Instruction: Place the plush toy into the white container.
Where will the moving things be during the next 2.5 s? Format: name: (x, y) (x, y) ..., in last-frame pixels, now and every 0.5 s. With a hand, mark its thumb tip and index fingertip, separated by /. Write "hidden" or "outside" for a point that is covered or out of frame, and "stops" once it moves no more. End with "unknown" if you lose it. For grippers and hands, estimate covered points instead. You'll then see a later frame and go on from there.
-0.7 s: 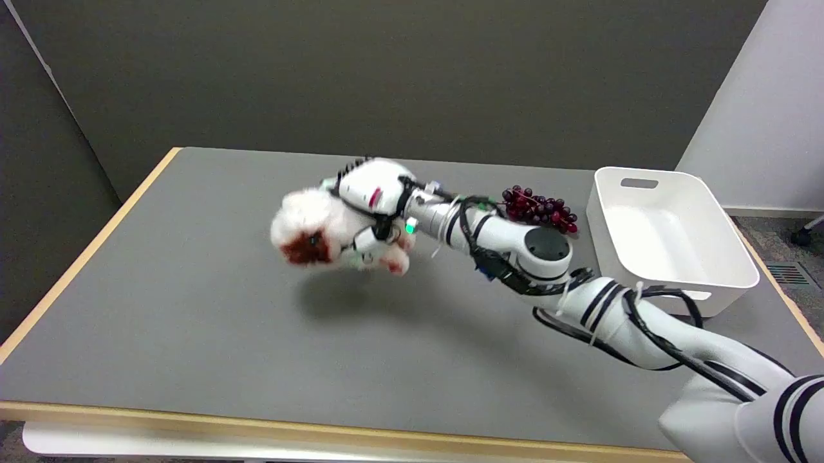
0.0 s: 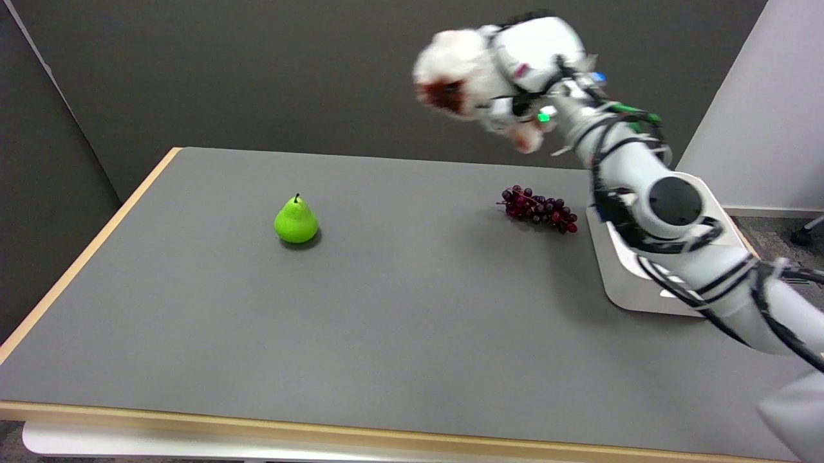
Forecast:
white and brown plush toy: (479, 81) (618, 118) (634, 148) (642, 176) (631, 198) (639, 212)
white five-fingered robot hand: (482, 116)/(483, 35) (614, 147)/(632, 80) (631, 174)/(651, 108) (638, 200)/(660, 130) (606, 207)/(639, 132) (588, 193)/(633, 132)

